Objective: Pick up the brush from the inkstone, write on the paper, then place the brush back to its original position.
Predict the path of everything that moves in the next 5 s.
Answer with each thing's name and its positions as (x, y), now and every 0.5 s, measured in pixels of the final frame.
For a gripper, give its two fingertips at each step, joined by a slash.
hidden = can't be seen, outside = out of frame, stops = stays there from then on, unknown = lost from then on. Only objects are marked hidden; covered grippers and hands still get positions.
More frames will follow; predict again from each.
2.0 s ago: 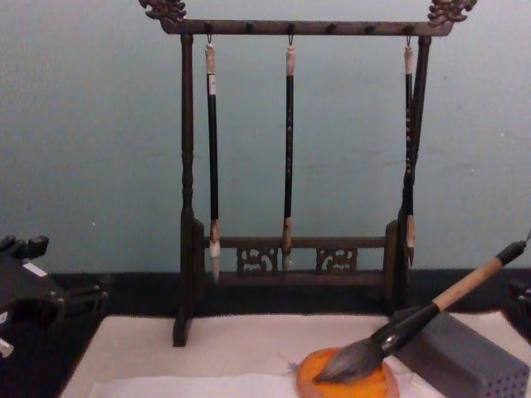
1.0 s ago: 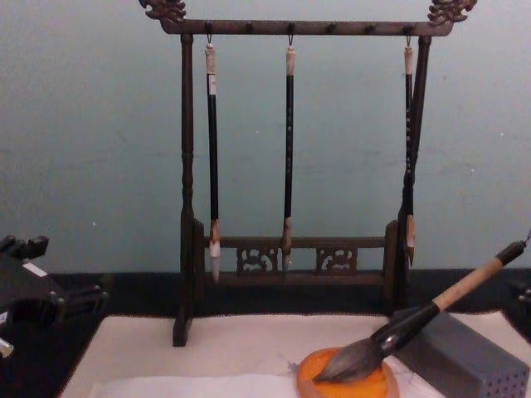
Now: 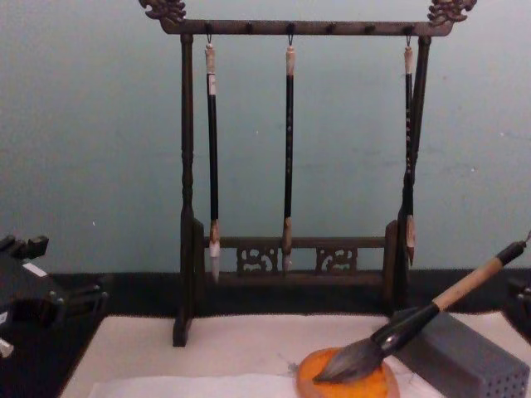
robot's right gripper: (512, 280)/outside (505, 268)/outside (512, 264)/outside (500, 256)/outside (476, 246)/(517, 283) (477, 246)/(515, 287) (458, 246)/(494, 287) (449, 243)/(484, 284) (449, 244)/(485, 284) (454, 250)/(479, 278) (463, 260)/(472, 270)

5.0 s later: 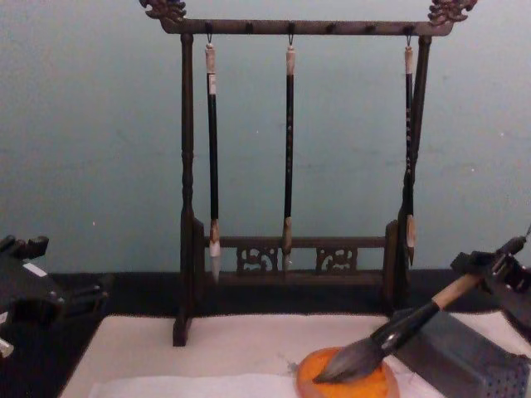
large calligraphy brush with wooden handle: (412, 321) (412, 321) (414, 308) (415, 279) (403, 259) (389, 246) (364, 229) (321, 221) (285, 234) (258, 259) (238, 272)
robot's right gripper: (463, 260)/(472, 270) (465, 261)/(472, 269) (462, 239)/(469, 247) (447, 198)/(455, 203) (418, 171)/(428, 174) (391, 162)/(401, 162) (367, 140)/(377, 139) (321, 124)/(332, 124) (277, 144)/(289, 143) (252, 167)/(263, 166) (233, 181)/(244, 180)

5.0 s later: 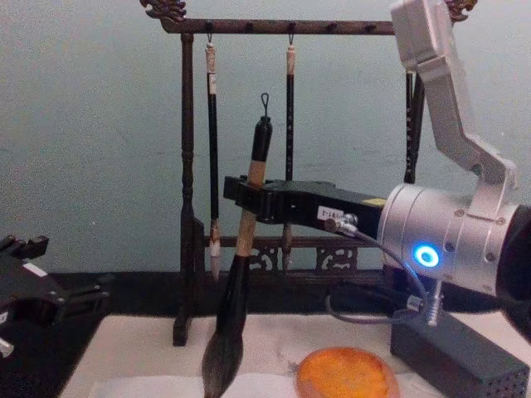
large calligraphy brush with wooden handle: (238, 272) (236, 281) (252, 281) (267, 281) (279, 277) (287, 269) (300, 226) (348, 213) (390, 242) (406, 262) (404, 277)
robot's right gripper: (233, 181)/(244, 180) (228, 196)/(239, 194) (242, 200)/(253, 198) (260, 198)/(271, 196) (279, 194)/(290, 192) (284, 182)/(295, 180) (302, 139)/(314, 138) (363, 123)/(373, 125) (435, 156)/(443, 162) (452, 187)/(459, 195) (448, 207)/(454, 216)

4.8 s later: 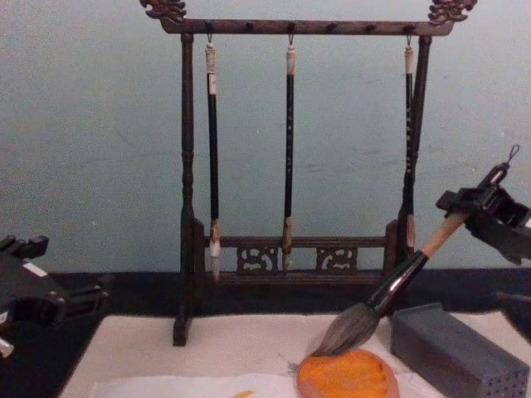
large calligraphy brush with wooden handle: (405, 271) (403, 286) (402, 298) (401, 303) (402, 308) (404, 310) (404, 314) stops
robot's right gripper: (450, 200)/(456, 208) (449, 219)/(455, 228) (449, 232)/(455, 241) (446, 241)/(452, 250) (449, 246)/(455, 255) (453, 252)/(459, 261) (449, 248)/(459, 264) (441, 236)/(465, 274) (439, 233)/(471, 280) (461, 240)/(493, 290) (472, 231)/(513, 274)

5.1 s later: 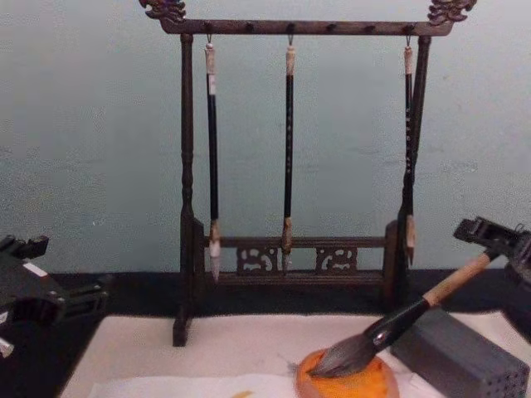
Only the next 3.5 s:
robot's right gripper: (466, 228)/(512, 266) (431, 242)/(499, 243) (439, 269)/(508, 264) stops

